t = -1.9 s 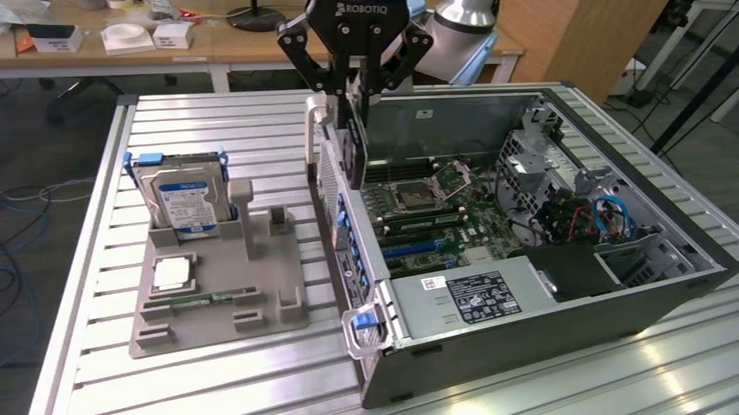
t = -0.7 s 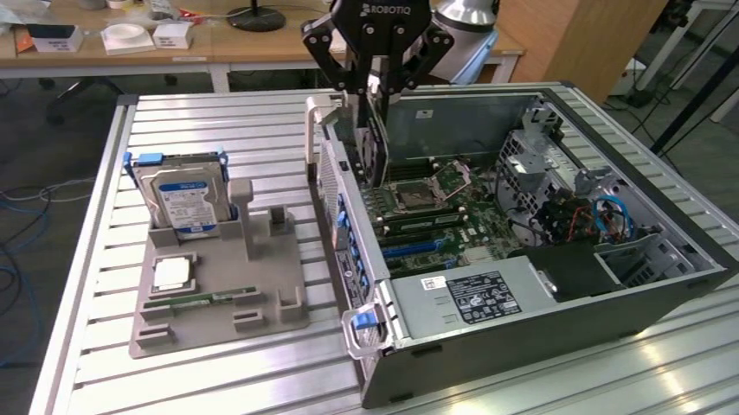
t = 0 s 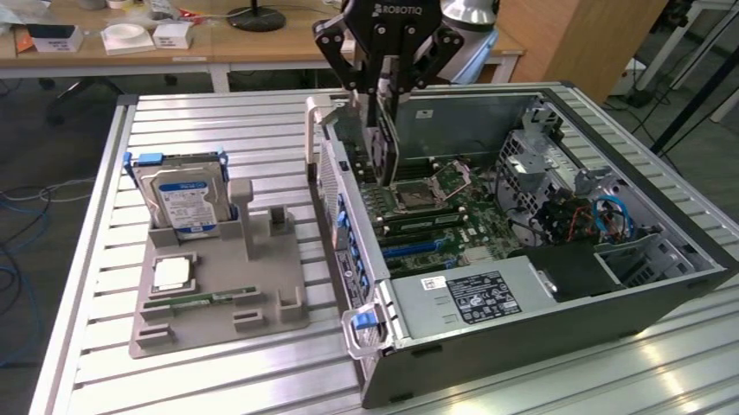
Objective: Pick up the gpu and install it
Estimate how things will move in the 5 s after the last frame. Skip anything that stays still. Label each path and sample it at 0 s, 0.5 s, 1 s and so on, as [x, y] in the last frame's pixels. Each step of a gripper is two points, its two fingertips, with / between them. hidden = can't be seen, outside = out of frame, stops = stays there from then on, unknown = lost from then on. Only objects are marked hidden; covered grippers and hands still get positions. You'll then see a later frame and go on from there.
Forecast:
graphics card: [383, 129] [392, 128] [400, 128] [407, 127] [414, 127] [420, 127] [425, 126] [428, 126] [431, 126] stops
gripper: [385, 123]/[370, 123] [395, 122]/[380, 122] [403, 121]/[388, 122] [411, 121]/[396, 121] [417, 120]/[402, 121] [422, 120]/[408, 120] [426, 119]/[411, 120] [429, 119]/[415, 120] [432, 119]/[418, 119] stops

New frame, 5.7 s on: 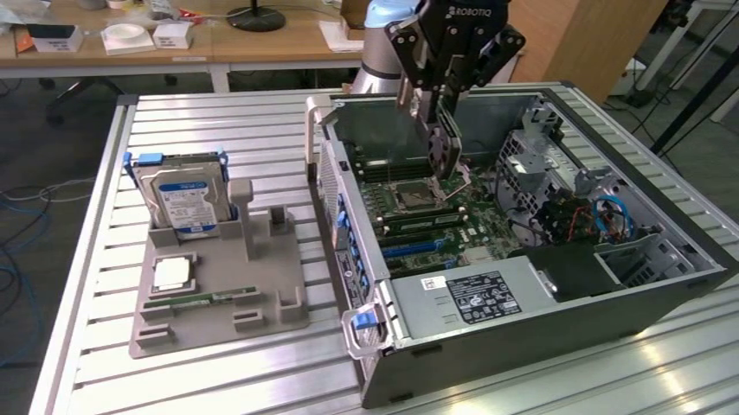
graphics card: [440, 126] [445, 125] [450, 125] [455, 125] [460, 124] [464, 123] [467, 123] [471, 123] [473, 122] stops
gripper: [441, 118]/[427, 119] [446, 118]/[432, 118] [453, 117]/[439, 118] [459, 117]/[445, 117] [464, 116]/[451, 117] [469, 116]/[455, 117] [472, 116]/[459, 116] [476, 116]/[462, 116] [479, 115]/[466, 116] [482, 115]/[469, 116] [485, 115]/[472, 115]

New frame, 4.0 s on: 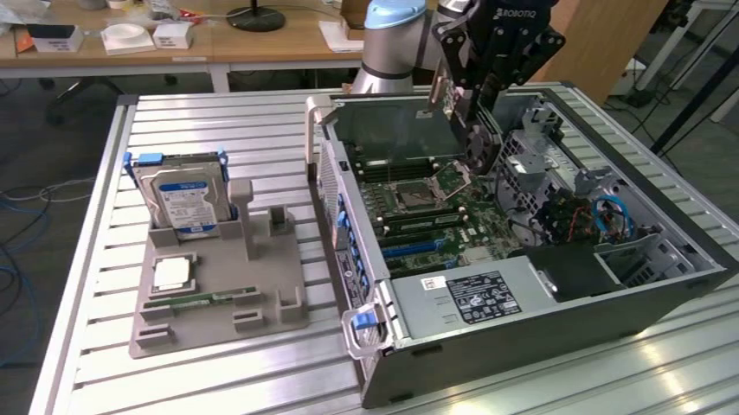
graphics card: [473, 122] [475, 122] [477, 122] [480, 121] [482, 121] [484, 121] [486, 121] [488, 121] [490, 121] stops
gripper: [479, 115]/[466, 116] [482, 115]/[469, 116] [485, 115]/[472, 115] [487, 115]/[474, 115] [490, 114]/[477, 115] [492, 114]/[479, 115] [494, 114]/[482, 115] [497, 114]/[484, 114] [500, 114]/[488, 114] stops

